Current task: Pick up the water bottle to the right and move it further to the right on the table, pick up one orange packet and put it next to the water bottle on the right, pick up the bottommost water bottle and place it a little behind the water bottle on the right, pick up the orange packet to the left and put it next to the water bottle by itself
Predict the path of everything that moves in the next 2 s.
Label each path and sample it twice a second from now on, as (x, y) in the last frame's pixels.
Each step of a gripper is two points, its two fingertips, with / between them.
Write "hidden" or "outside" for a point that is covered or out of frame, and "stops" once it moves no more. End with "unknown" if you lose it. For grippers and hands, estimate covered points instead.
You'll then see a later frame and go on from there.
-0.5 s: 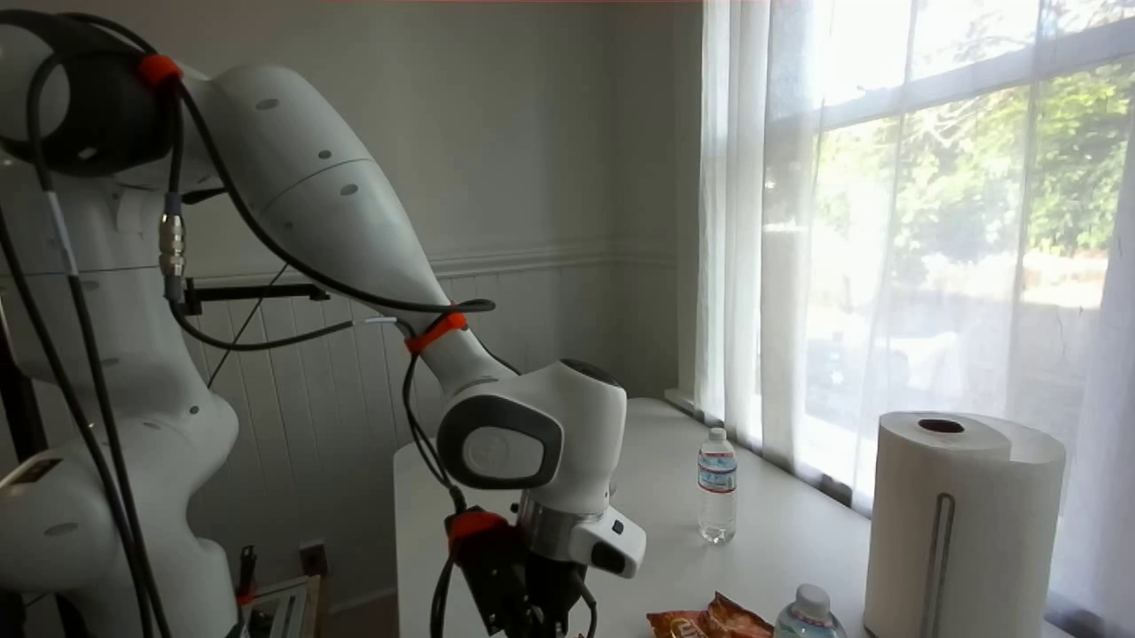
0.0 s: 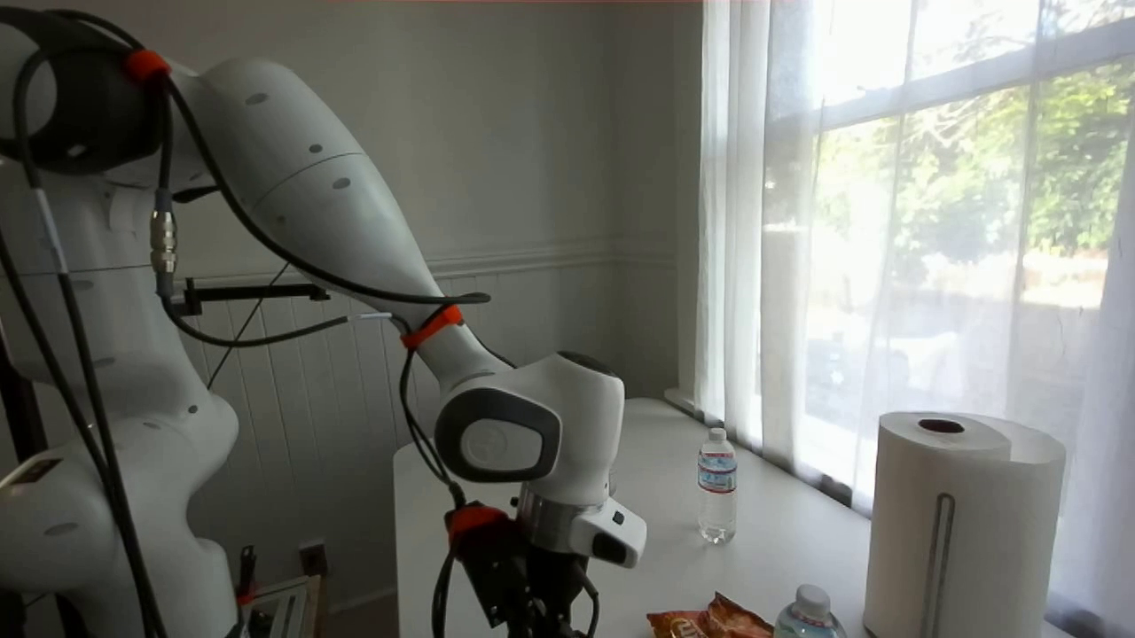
gripper: outside outside/(524, 609) (558, 582)/(532, 537) (585, 510)/(567, 472) (608, 468)/(594, 435)

